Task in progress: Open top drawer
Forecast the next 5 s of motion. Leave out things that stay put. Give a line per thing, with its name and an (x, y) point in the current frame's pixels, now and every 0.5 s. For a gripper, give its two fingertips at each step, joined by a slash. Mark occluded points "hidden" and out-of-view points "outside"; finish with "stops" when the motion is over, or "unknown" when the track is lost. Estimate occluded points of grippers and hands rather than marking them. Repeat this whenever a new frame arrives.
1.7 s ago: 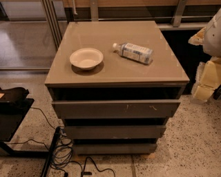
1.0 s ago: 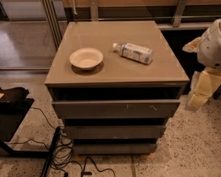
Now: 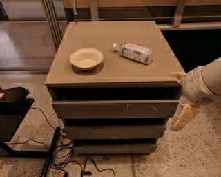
robot gripper with yellow fingers: (169, 75)/(174, 129) (167, 75)/(172, 130) (160, 83)/(165, 134) (152, 92)/(157, 138) (148, 96)/(152, 140) (144, 95)/(147, 136) (143, 95)/(145, 136) (144, 96)/(144, 134) (143, 98)/(142, 127) (142, 100)/(140, 119) (142, 102)/(141, 116)

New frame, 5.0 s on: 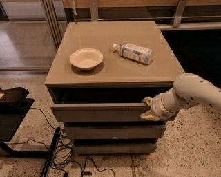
grey top drawer: (116, 107) (116, 109) (116, 110) (116, 110) (116, 110) (116, 111) (116, 114) (117, 116) stops
robot gripper with yellow fingers: (142, 102)/(141, 116) (141, 106)/(141, 115) (141, 108)/(142, 115) (141, 108)/(141, 115) (141, 108)/(141, 115) (142, 108)/(142, 124) (145, 113)/(145, 125) (148, 116)/(147, 126) (148, 116)/(147, 125) (148, 116)/(147, 125) (146, 112)/(146, 132)

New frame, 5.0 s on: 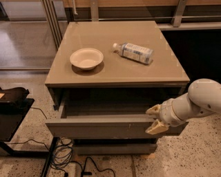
grey top drawer: (117, 116) (116, 118) (117, 120) (117, 122) stops
robot gripper with yellow fingers: (146, 112)/(146, 132) (151, 120)/(150, 131) (153, 124)/(152, 134) (154, 127)/(153, 137) (155, 130)/(154, 141) (156, 128)/(154, 144) (160, 126)/(159, 156) (165, 132)/(165, 162) (172, 149)/(172, 154) (172, 152)/(172, 155) (172, 152)/(172, 155)

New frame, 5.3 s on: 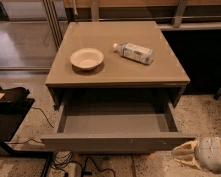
robot gripper with yellow fingers: (172, 152)/(172, 155) (169, 129)/(168, 159) (165, 105)/(166, 161) (163, 107)/(164, 162) (158, 112)/(159, 164) (157, 118)/(157, 162) (154, 127)/(152, 150) (164, 139)/(162, 152) (173, 151)/(173, 154) (170, 148)/(170, 151) (167, 146)/(167, 148)

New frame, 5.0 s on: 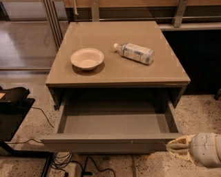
robot gripper with yellow fingers: (167, 146)/(167, 148) (166, 128)/(167, 166) (169, 120)/(170, 176) (162, 118)/(164, 173) (157, 119)/(160, 171) (155, 127)/(154, 159) (155, 132)/(155, 145) (157, 136)/(157, 142) (157, 135)/(157, 144) (158, 132)/(156, 149) (158, 129)/(156, 154)

